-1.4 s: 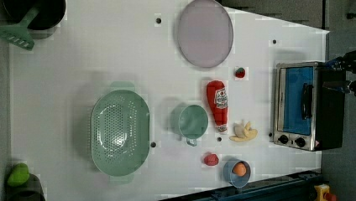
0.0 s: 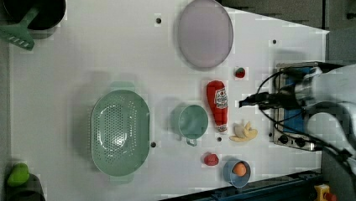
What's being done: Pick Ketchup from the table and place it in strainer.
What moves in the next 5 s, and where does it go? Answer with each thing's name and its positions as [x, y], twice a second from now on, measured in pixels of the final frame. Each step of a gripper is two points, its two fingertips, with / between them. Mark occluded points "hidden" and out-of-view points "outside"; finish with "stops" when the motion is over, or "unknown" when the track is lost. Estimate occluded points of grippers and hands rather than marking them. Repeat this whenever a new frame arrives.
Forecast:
red ketchup bottle: [218, 103] [218, 103] [218, 103] [218, 103] [236, 103] [258, 97] [222, 115] [181, 128] [151, 129] [123, 129] [119, 129]
black two-finger gripper: [239, 104]/[259, 107] [228, 99]/[248, 101] [213, 103]/[233, 103] [209, 104]/[226, 104] [225, 104]/[243, 104] [245, 98]/[264, 100] [208, 114]/[229, 117] [173, 129]/[195, 131] [155, 131]/[179, 133] [141, 131]/[166, 134] [213, 101]/[238, 114]

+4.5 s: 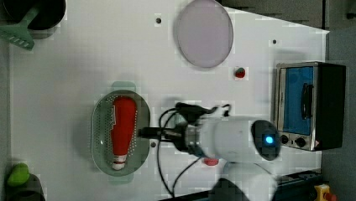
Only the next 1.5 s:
black two-finger gripper: [138, 133]/[163, 134] [210, 102]/[235, 115] [301, 90]/[313, 113] [329, 101]/[343, 128]

